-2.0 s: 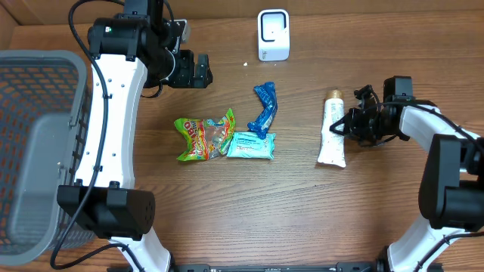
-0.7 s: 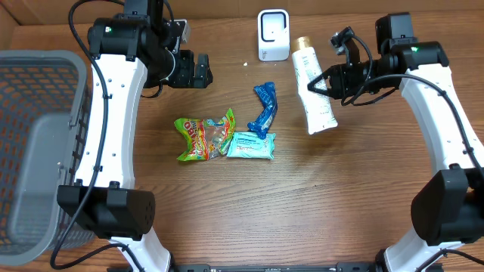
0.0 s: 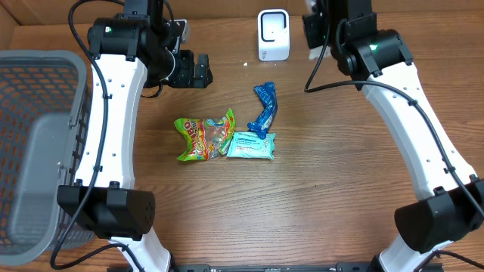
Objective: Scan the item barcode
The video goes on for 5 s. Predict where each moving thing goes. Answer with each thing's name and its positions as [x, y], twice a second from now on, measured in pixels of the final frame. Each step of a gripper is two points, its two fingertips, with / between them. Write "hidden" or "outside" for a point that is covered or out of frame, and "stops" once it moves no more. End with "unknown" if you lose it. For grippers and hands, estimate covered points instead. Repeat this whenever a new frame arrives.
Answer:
white tube with gold cap: [315, 24] [304, 3] [302, 11] [299, 16] [296, 18] [297, 19] [300, 17] [300, 19] [296, 26] [311, 43] [352, 76]
robot's right gripper: [320, 9]/[322, 8] outside [301, 10]/[302, 9] [299, 17]/[299, 17] [294, 21]/[295, 20] [296, 26]/[296, 26] [301, 20]/[301, 20] [301, 23]/[301, 22] [297, 27]/[298, 26] [295, 40]/[295, 40] [364, 90]/[365, 90]

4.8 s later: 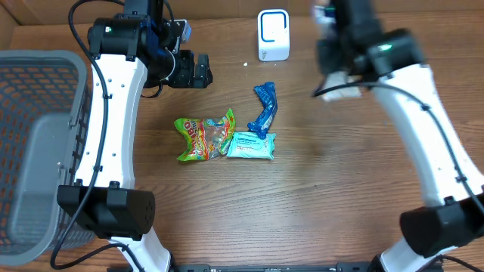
white tube with gold cap: [334, 54] [373, 101] [397, 120] [406, 123] [411, 129] stops
dark blue snack packet: [265, 110] [265, 110] [265, 110] [265, 110] [265, 110] [265, 110] [265, 110] [266, 110] [267, 110] [284, 111] [311, 139]
robot's right gripper: [337, 56]/[338, 55] [374, 103]/[375, 103] [403, 118]/[404, 118] [389, 116]/[409, 131] [364, 73]/[390, 90] [271, 87]/[296, 89] [251, 99]/[273, 97] [269, 106]/[292, 104] [263, 92]/[284, 89] [287, 96]/[288, 96] [322, 127]/[338, 133]

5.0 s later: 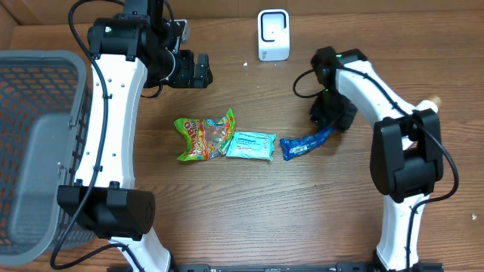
dark blue snack packet: [311, 139] [311, 139] [312, 138] [312, 138] hidden [318, 127] [323, 122] [327, 119] [329, 116] stops
robot's right gripper: [322, 127]/[338, 133] [326, 102]/[351, 109] [323, 106]/[349, 111] [313, 150]/[340, 151] [284, 168]/[297, 165] [291, 109]/[304, 108] [313, 77]/[342, 80] [321, 111]/[348, 115] [326, 114]/[344, 116] [324, 123]/[329, 124] [325, 128]/[326, 128]

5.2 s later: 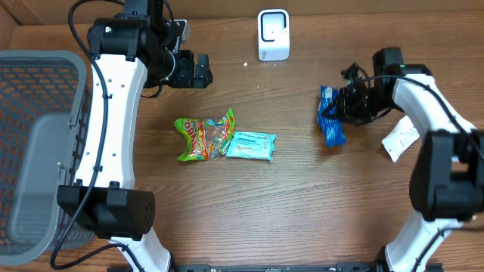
dark blue snack packet: [330, 116] [309, 115] [295, 113] [305, 111] [308, 103] [312, 20] [305, 11] [294, 4] [285, 8] [283, 13] [281, 18]
robot's right gripper: [323, 115]/[324, 115] [299, 110]/[299, 110] [287, 115]/[288, 115] [296, 114]/[297, 113] [301, 113]/[301, 112] [308, 24]/[310, 23] [303, 8]/[304, 7] outside [292, 6]/[292, 5] [291, 10]/[292, 10] [299, 12]/[299, 12]

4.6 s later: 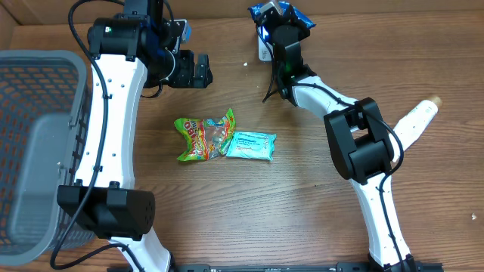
dark blue snack packet: [282, 14] [281, 19] [279, 25] [293, 33] [365, 53] [392, 87] [387, 106] stops
robot's right gripper: [290, 11]/[291, 10] [300, 12]/[300, 12] [299, 14]/[299, 14] [290, 18]/[290, 18] [364, 59]/[364, 59] [392, 92]/[393, 93] [382, 93]/[388, 98] [356, 82]/[380, 95] [270, 122]/[296, 124] [259, 135]/[287, 139] [257, 146]/[274, 149]

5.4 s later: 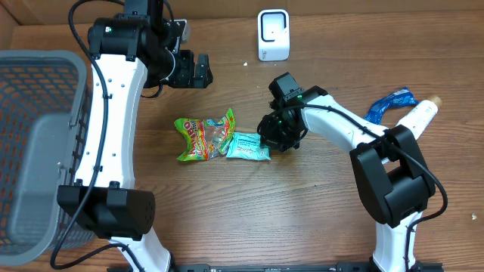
teal wipes packet: [249, 147] [291, 122] [290, 124] [289, 126] [291, 141] [289, 147] [290, 147] [290, 147] [290, 147] [296, 148] [295, 147]
robot's right gripper: [264, 147]/[265, 147] [305, 123]/[305, 123] [347, 118]/[347, 118] [311, 128]/[315, 127] [260, 170]/[285, 151] [279, 131]/[302, 131] [285, 135]/[285, 135] [284, 151]/[284, 151] [282, 151]/[286, 151] [286, 149]/[288, 149] [279, 151]/[283, 150]

